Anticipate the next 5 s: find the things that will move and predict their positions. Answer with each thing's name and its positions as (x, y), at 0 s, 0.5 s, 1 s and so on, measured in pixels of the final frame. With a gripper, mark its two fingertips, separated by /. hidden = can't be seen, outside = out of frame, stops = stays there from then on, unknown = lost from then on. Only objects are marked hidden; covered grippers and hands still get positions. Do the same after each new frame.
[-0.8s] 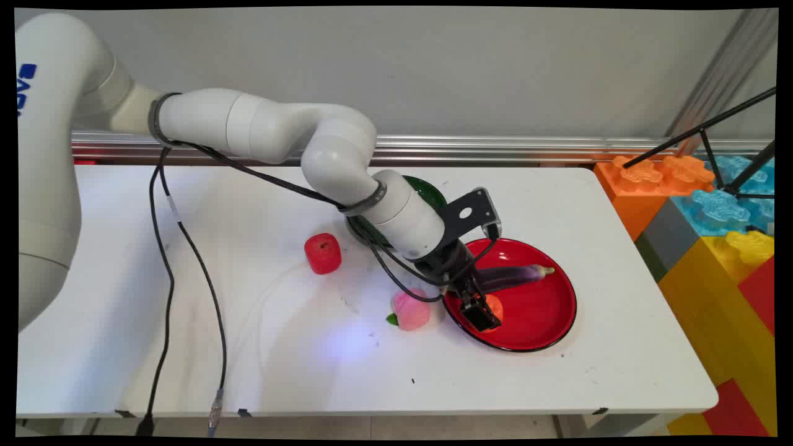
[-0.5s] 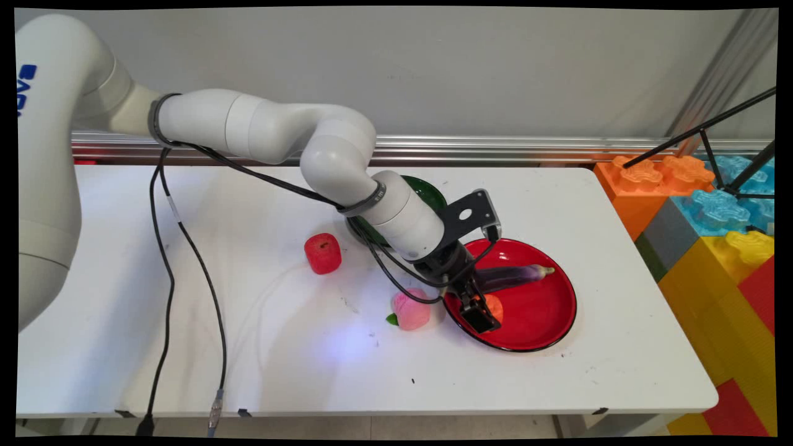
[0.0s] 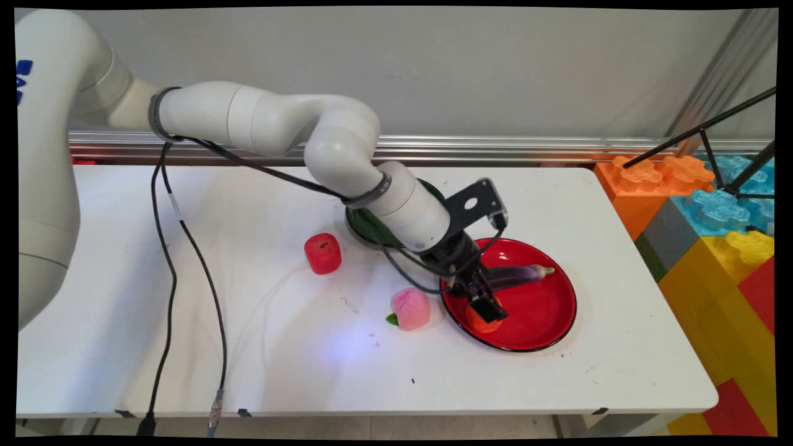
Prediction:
purple eggplant: (498, 279) (498, 279) (498, 279) (498, 279) (498, 279) (498, 279) (498, 279) (501, 275) (509, 262) (502, 245) (468, 234)
robot gripper: (494, 321)/(487, 290) (498, 305)/(490, 275) (501, 290)/(493, 261) (495, 290)/(487, 262) (491, 293)/(483, 266) (487, 292)/(481, 271) (483, 292)/(478, 274) (485, 288)/(480, 270) (492, 275)/(487, 257) (483, 257)/(479, 240) (448, 247)/(445, 229)

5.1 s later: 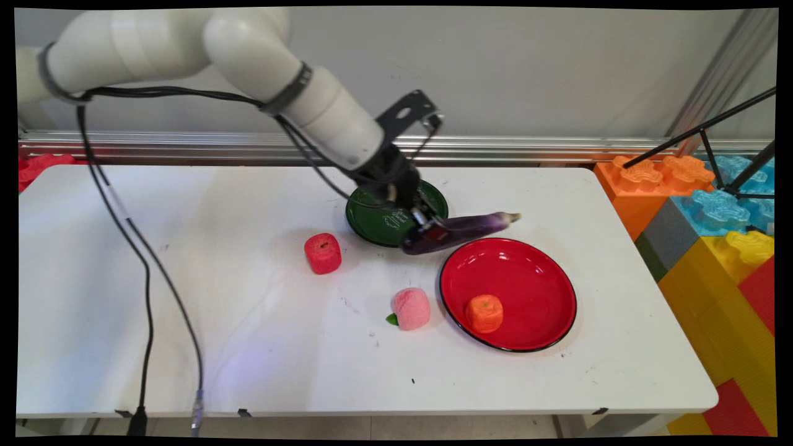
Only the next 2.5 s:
purple eggplant: (457, 232) (415, 234) (386, 245) (366, 261) (354, 275) (349, 280)
robot gripper: (437, 244)/(435, 227) (393, 247)/(392, 230) (361, 257)/(362, 239) (341, 273)/(342, 255) (329, 286)/(331, 268) (325, 291)/(327, 273)

